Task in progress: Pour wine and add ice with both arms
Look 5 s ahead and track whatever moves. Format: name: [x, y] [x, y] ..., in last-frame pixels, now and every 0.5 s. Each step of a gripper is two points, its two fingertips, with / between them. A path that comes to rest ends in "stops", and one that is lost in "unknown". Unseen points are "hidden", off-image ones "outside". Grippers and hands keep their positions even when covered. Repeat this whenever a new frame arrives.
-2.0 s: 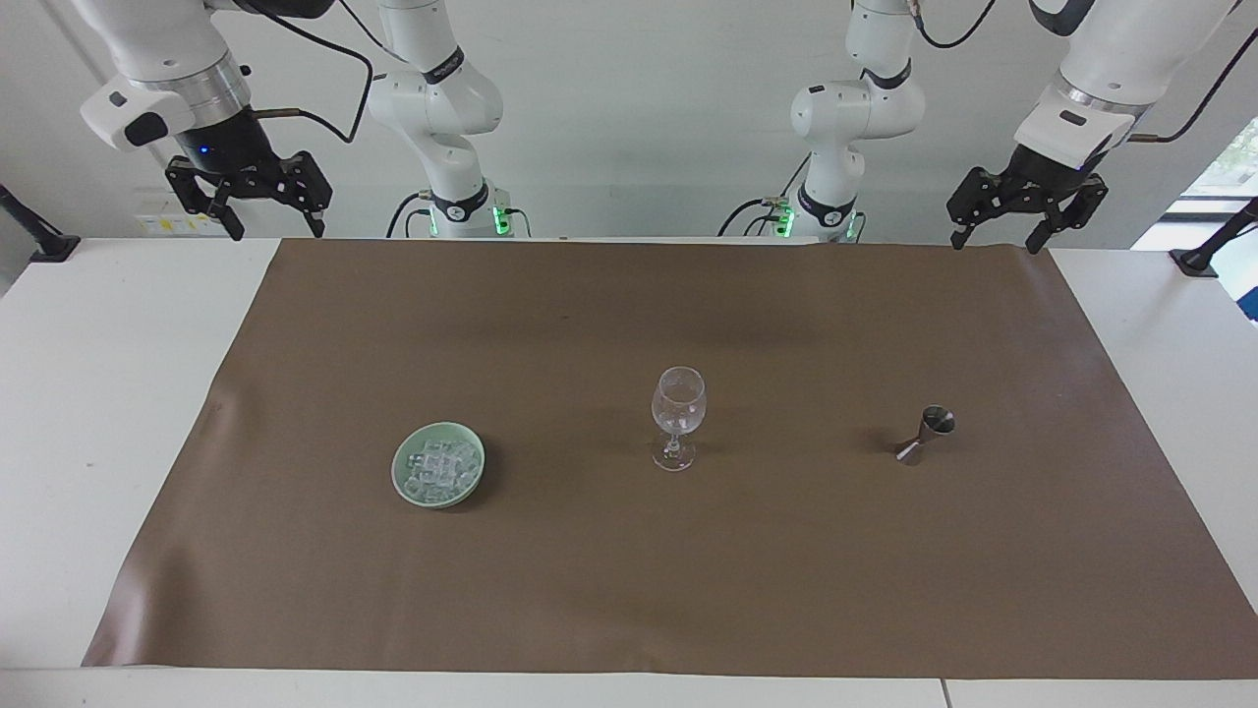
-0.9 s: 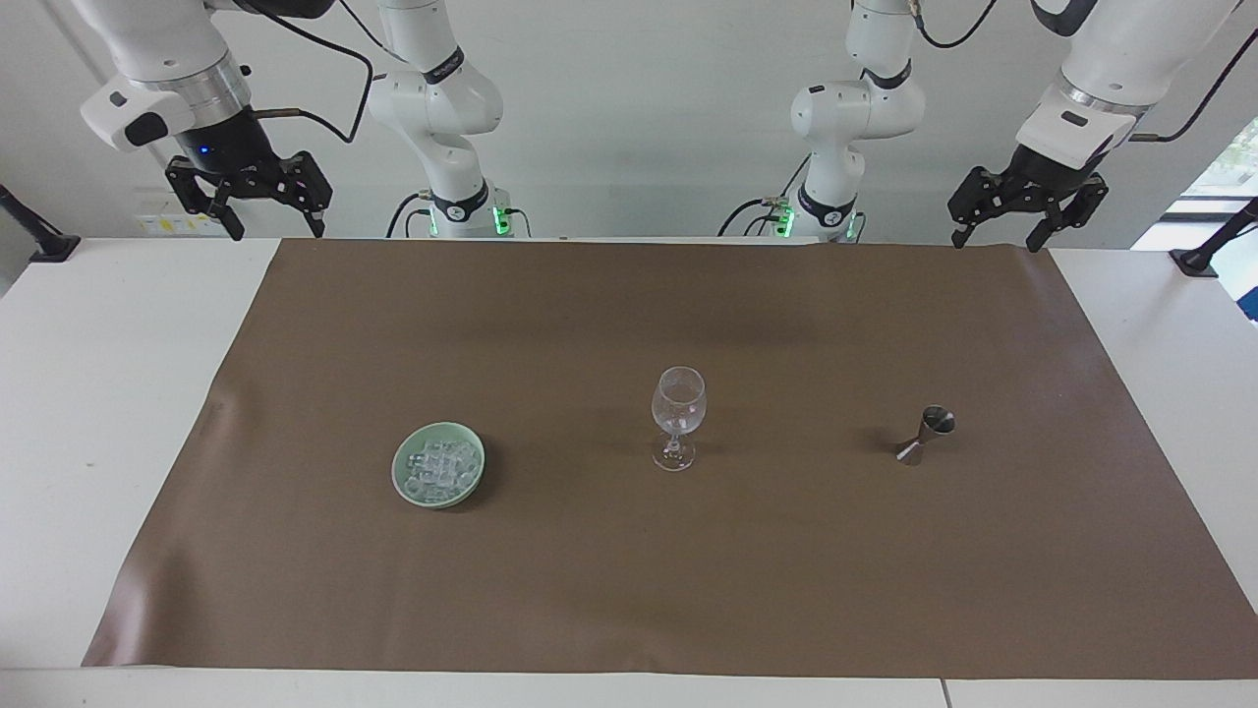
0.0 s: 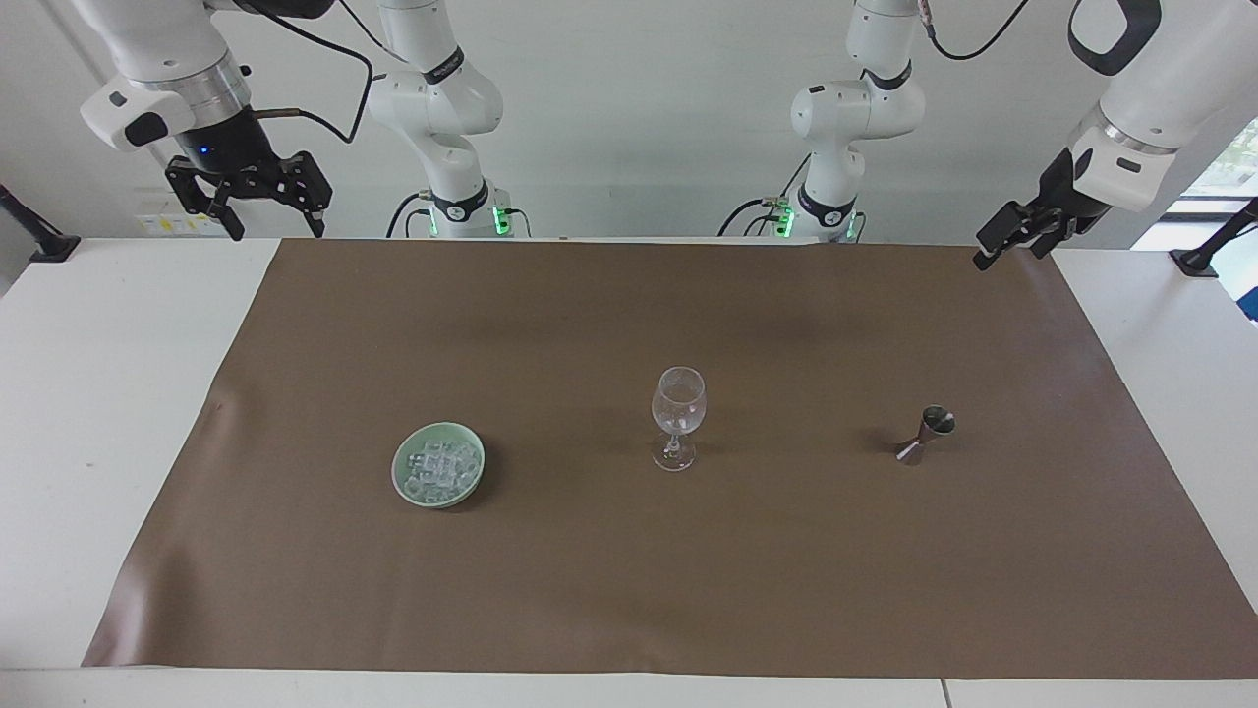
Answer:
robot's left gripper: [985, 264]/[1038, 252] [1008, 302]/[1035, 277] [1021, 327]/[1024, 292] [1020, 348]/[1009, 310] [1031, 379]/[1004, 337] [1036, 395]/[997, 351] [1019, 404]/[978, 360] [988, 415]/[949, 373] [968, 429]/[927, 389] [964, 439]/[921, 399] [953, 449]/[909, 409]

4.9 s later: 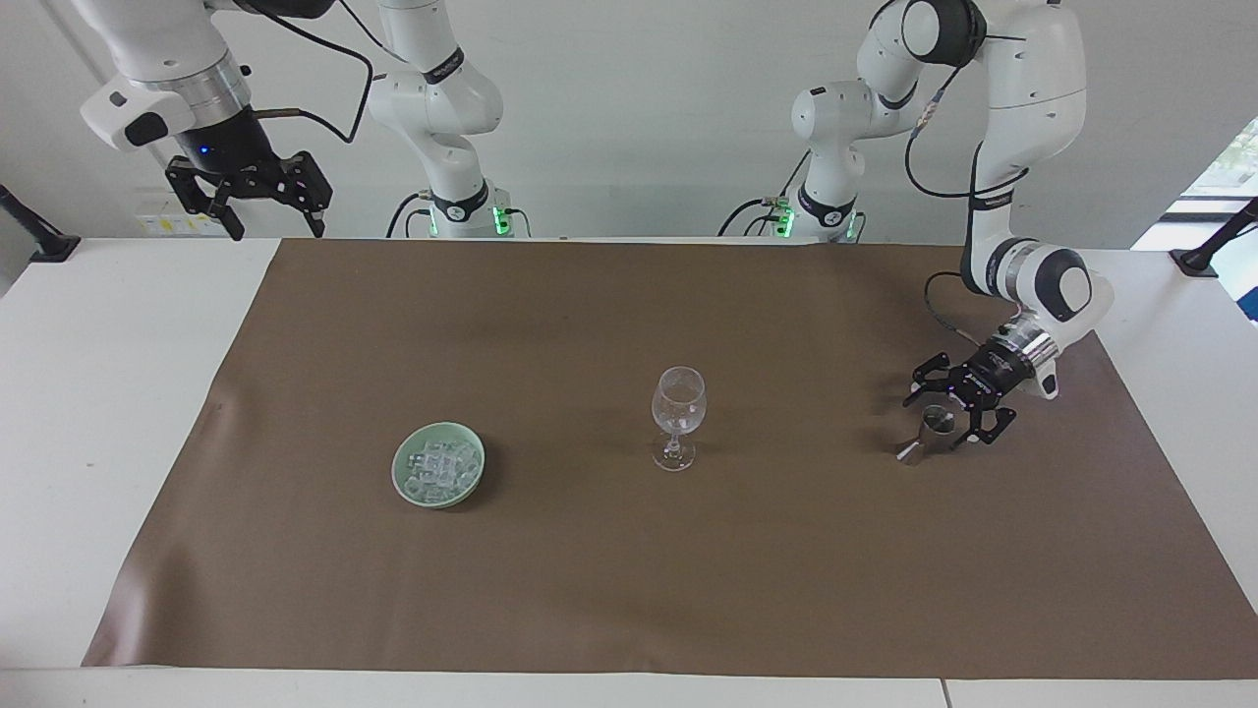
robot's left gripper: [955, 448]/[911, 408] [944, 454]/[900, 414] [943, 458]/[898, 419] [931, 456]/[900, 430] [929, 456]/[901, 432] [927, 455]/[903, 434] [926, 454]/[906, 436] [922, 451]/[910, 441] stops

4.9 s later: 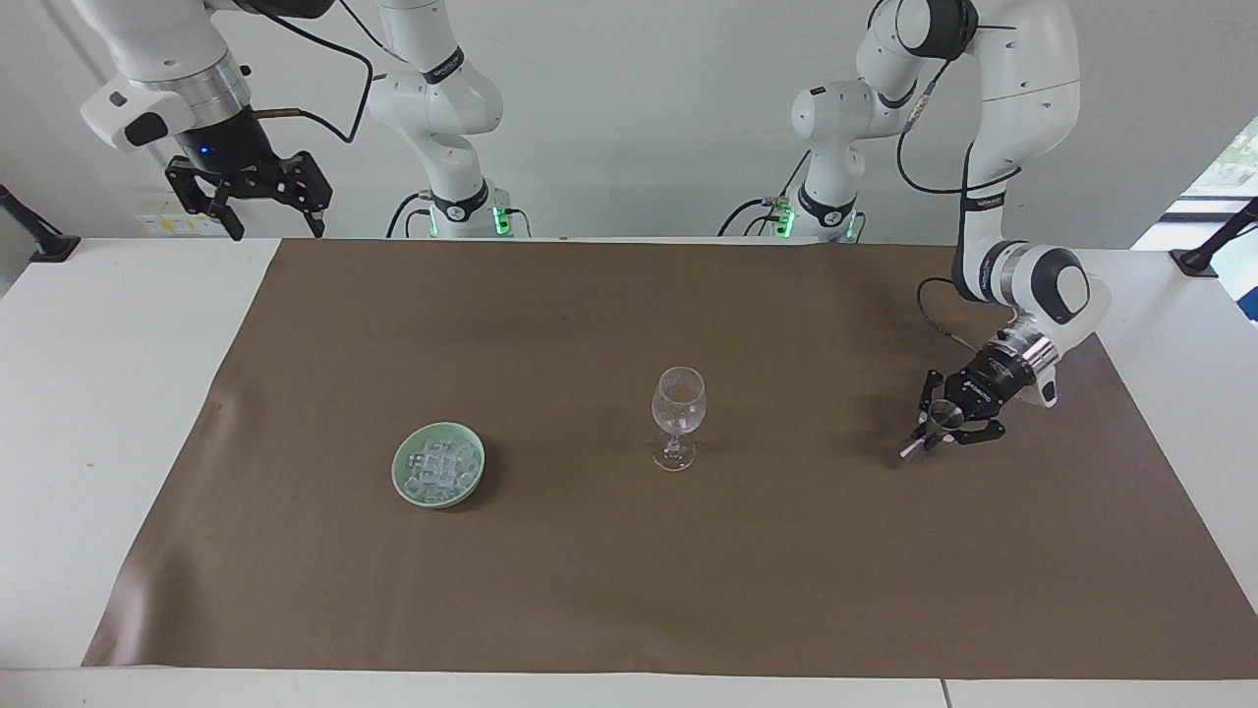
steel jigger: [930, 429] [909, 414] [885, 400] [842, 389] [802, 377] [760, 368] [746, 370] [737, 372] [733, 372] [735, 391] [737, 395]
robot's left gripper: [931, 449]/[919, 439] [909, 435]/[898, 424] [885, 417]/[875, 406] [841, 409]/[831, 398] [800, 398]/[791, 386] [761, 391]/[752, 380] [747, 391]/[738, 380] [741, 392]/[732, 382] [736, 394]/[727, 384] [740, 413]/[730, 403] [739, 416]/[730, 406]

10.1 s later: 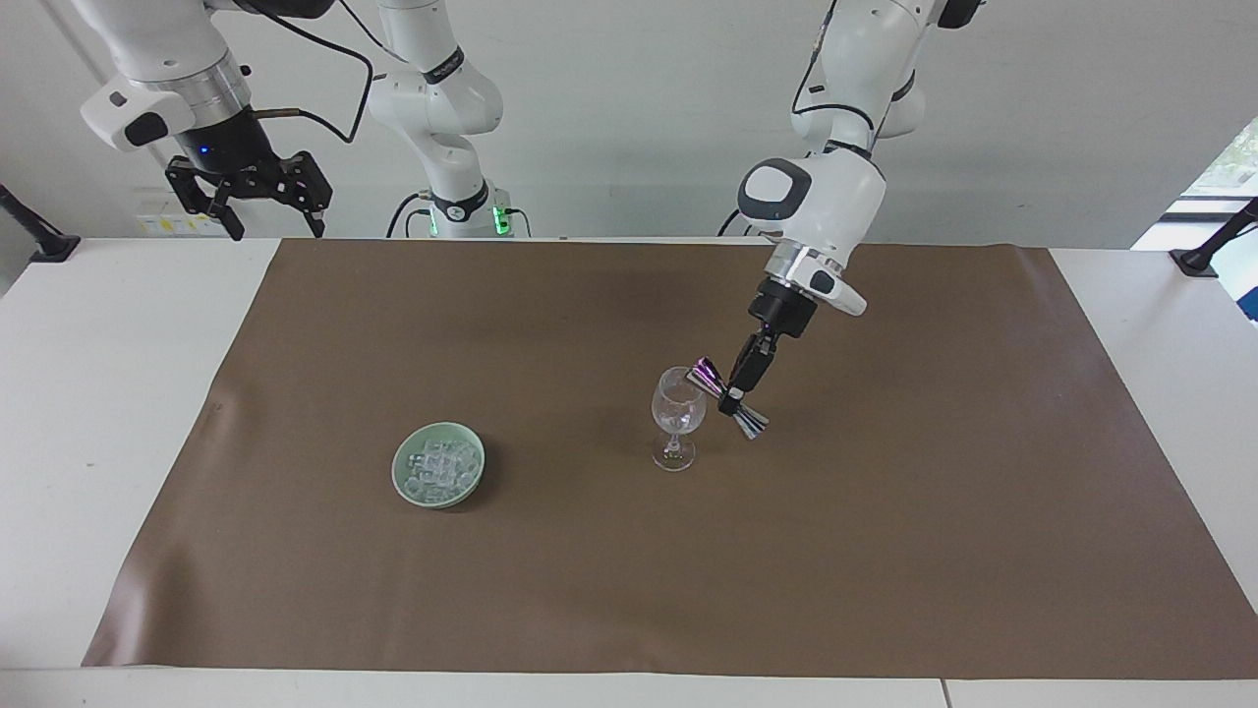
robot's right gripper: [241, 234]/[316, 231] [241, 234]/[316, 231] [241, 234]/[316, 231] [240, 234]/[315, 233] [291, 274]/[362, 277] [321, 342]/[387, 345] [340, 365]/[403, 370] [355, 399]/[416, 404] [388, 443]/[446, 447] [398, 451]/[455, 455] [403, 455]/[453, 460]

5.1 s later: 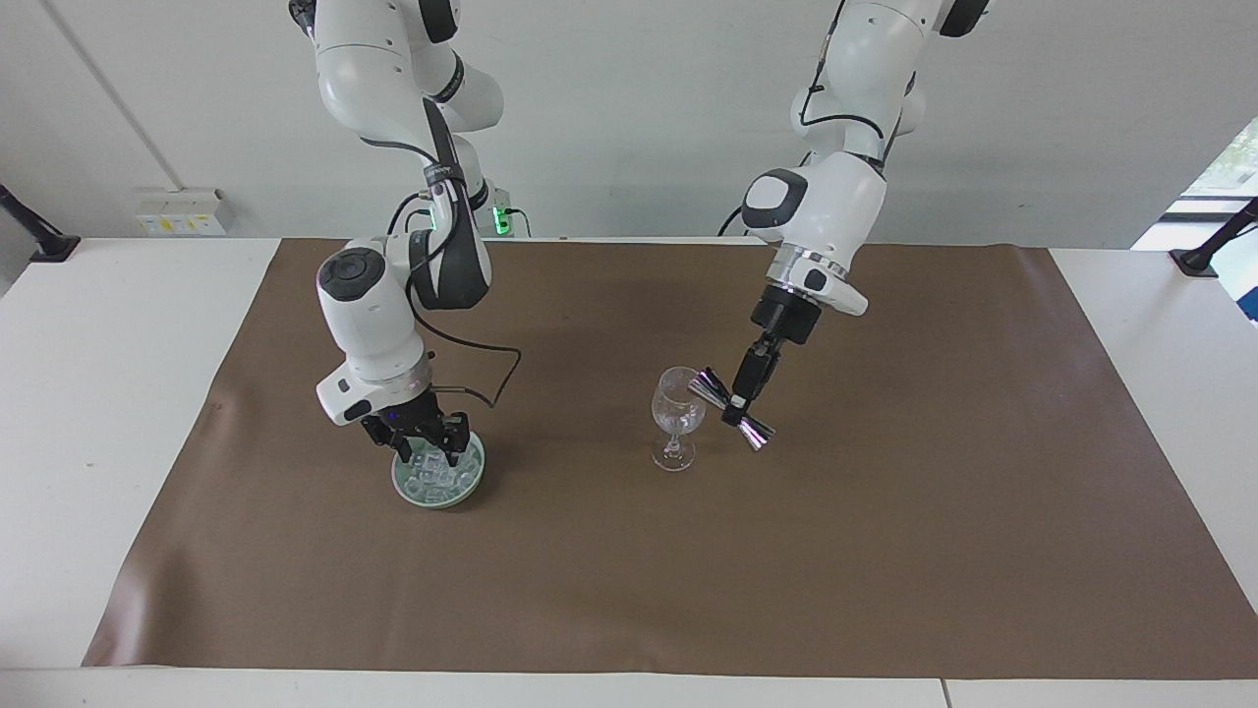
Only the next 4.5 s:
steel jigger: [731, 407] [731, 407] [729, 407] [729, 407] [728, 407] [723, 408] [735, 413] [759, 412] [789, 399] [846, 391]
clear ice cube: [436, 466] [436, 466] [436, 466] [434, 466] [434, 466] [434, 466] [434, 466] [430, 465] [433, 455] [482, 434]
robot's left gripper: [732, 423]/[734, 423] [731, 423]/[734, 423] [731, 423]/[734, 423] [731, 424]/[734, 423] [731, 423]/[733, 423] [720, 422]/[722, 420] [735, 429]/[736, 426] [757, 428]/[755, 422] [782, 417]/[778, 408] [839, 409]/[833, 397]
robot's right gripper: [408, 458]/[453, 462] [419, 464]/[451, 467] [423, 465]/[448, 468] [426, 466]/[445, 468] [426, 466]/[444, 468] [427, 466]/[443, 468] [427, 466]/[443, 468] [424, 465]/[441, 467] [410, 455]/[428, 457] [463, 435]/[480, 438]

